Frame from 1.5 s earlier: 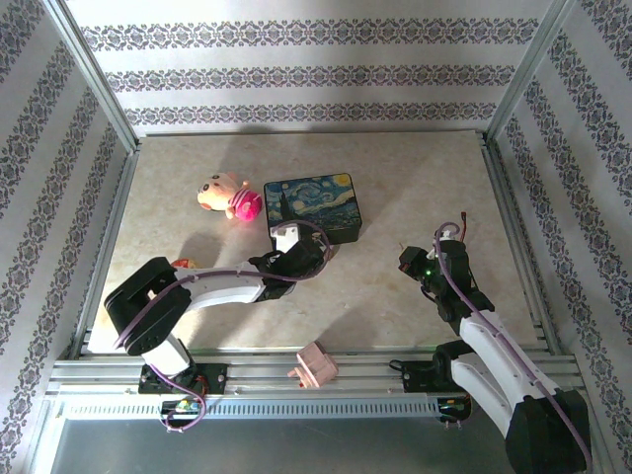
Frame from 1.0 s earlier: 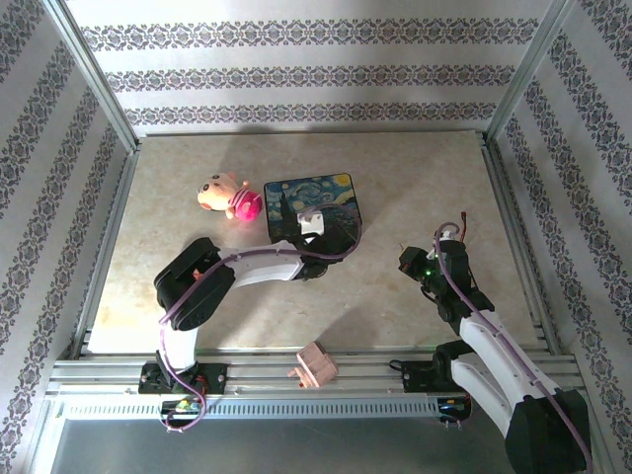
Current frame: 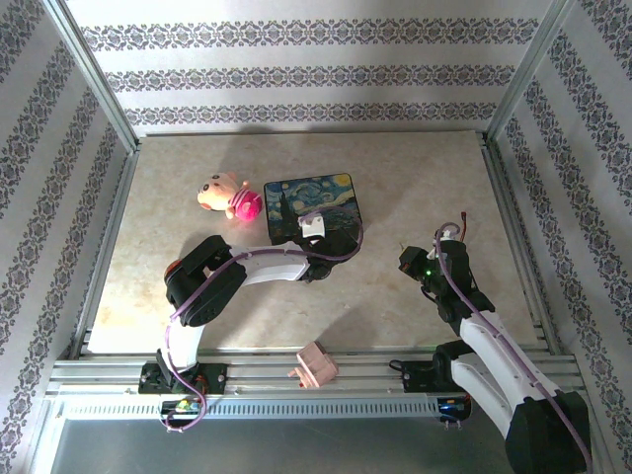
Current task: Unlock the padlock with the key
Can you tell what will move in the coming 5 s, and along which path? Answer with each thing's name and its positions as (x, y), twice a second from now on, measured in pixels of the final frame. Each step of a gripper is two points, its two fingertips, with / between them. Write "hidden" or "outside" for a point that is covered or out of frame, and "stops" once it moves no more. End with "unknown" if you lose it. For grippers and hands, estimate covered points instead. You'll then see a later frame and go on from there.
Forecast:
small key: (403, 248) (403, 248) (404, 247) (404, 247) (404, 247) (404, 247) (404, 247) (404, 247) (404, 249) (403, 250) (392, 259)
robot's left gripper: (297, 249)/(329, 245) (294, 255)/(323, 252) (297, 254)/(322, 253) (302, 252)/(324, 252) (307, 256)/(325, 258) (305, 253)/(323, 254) (306, 251)/(320, 252) (307, 250)/(322, 251) (311, 253)/(324, 254) (313, 254)/(322, 254) (318, 255)/(326, 254)
robot's right gripper: (404, 252)/(404, 252) (404, 252)/(404, 252) (404, 251)/(404, 251) (404, 250)/(404, 250) (404, 250)/(404, 250) (404, 250)/(404, 250) (405, 250)/(405, 250) (405, 252)/(405, 252) (405, 252)/(405, 252) (404, 253)/(404, 253) (391, 267)/(391, 267)

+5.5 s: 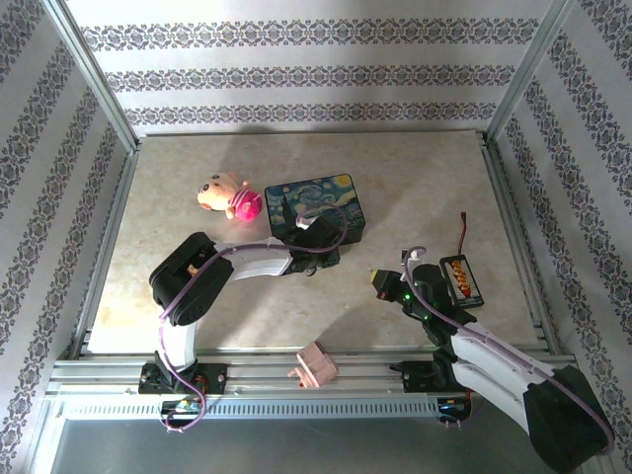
brass padlock: (325, 261) (327, 261) (327, 257) (328, 254) (328, 252) (329, 249) (330, 248) stops
small key: (373, 274) (366, 276) (352, 269) (348, 268) (343, 264) (339, 263) (340, 261) (341, 259) stops
robot's left gripper: (324, 257)/(332, 255) (328, 255)/(335, 252) (327, 251)/(334, 248) (327, 249)/(333, 245) (327, 247)/(333, 243) (329, 244)/(335, 240) stops
robot's right gripper: (373, 273)/(373, 273) (365, 276)/(365, 276) (353, 268)/(353, 268) (348, 268)/(348, 268) (344, 263)/(344, 263) (341, 265)/(341, 265) (343, 261)/(343, 261) stops

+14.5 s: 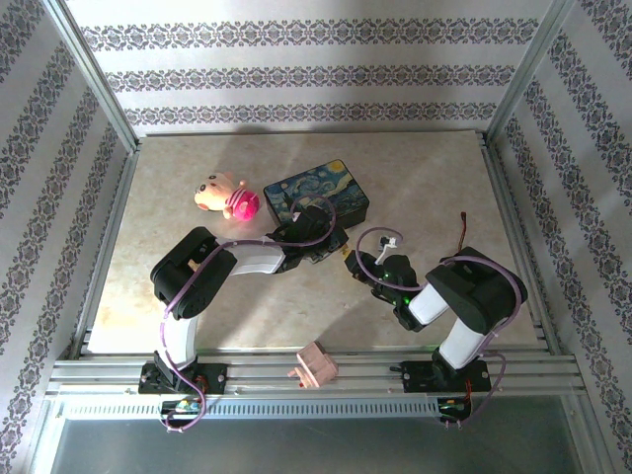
robot's right gripper: (347, 253)/(350, 255) (347, 254)/(347, 254) (345, 253)/(345, 253) (344, 252)/(345, 252) (347, 250)/(350, 251) (356, 249)/(362, 249) (354, 258)/(359, 256) (350, 253)/(354, 253) (344, 256)/(348, 256) stops

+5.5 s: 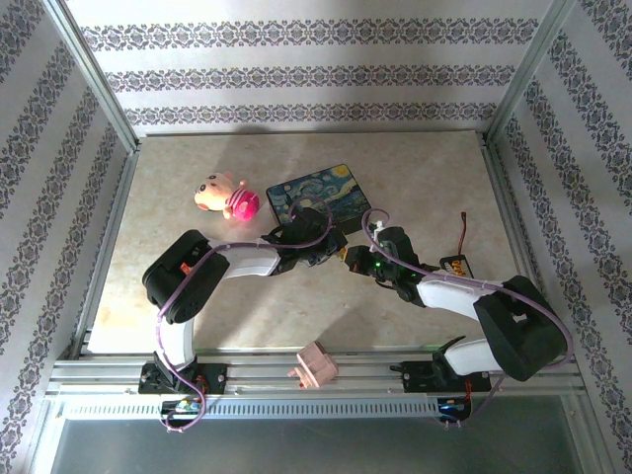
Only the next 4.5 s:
robot's left gripper: (338, 248)/(345, 243) (339, 251)/(343, 248) (341, 250)/(341, 249) (340, 250)/(340, 250) (340, 250)/(340, 250) (340, 250)/(340, 250) (340, 250)/(340, 250) (339, 255)/(350, 244) (331, 248)/(344, 237) (334, 240)/(347, 231)

